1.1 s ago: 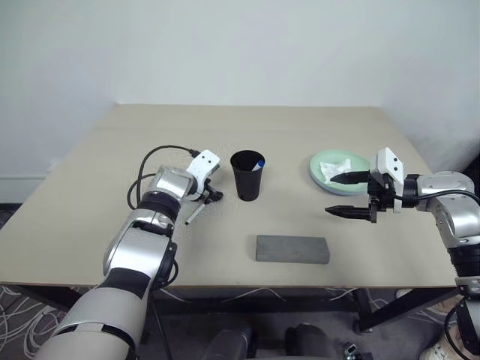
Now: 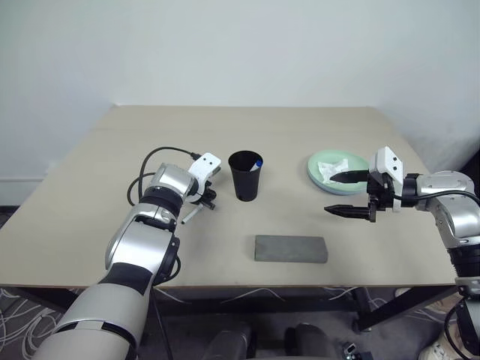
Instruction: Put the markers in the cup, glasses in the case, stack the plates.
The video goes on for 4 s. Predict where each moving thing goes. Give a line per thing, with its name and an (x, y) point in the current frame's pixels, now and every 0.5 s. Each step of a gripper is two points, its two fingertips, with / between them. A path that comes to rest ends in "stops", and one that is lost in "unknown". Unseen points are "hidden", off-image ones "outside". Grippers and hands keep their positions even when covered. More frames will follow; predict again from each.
white marker with black cap: (197, 210) (187, 193) (201, 140) (232, 115) (252, 126) (255, 142) (253, 160) (249, 177) (247, 178)
left gripper: (205, 197)/(209, 200) (197, 176)/(201, 179) (206, 112)/(211, 114) (232, 82)/(237, 82) (252, 93)/(257, 94) (258, 111)/(263, 113) (253, 117)/(266, 122) (221, 133)/(244, 147) (166, 182)/(184, 206)
right gripper: (329, 178)/(324, 209) (329, 179)/(324, 209) (330, 180)/(325, 209) (336, 177)/(329, 207) (341, 176)/(332, 205) (341, 177)/(332, 206) (341, 177)/(332, 206) (338, 176)/(329, 206) (330, 177)/(321, 207)

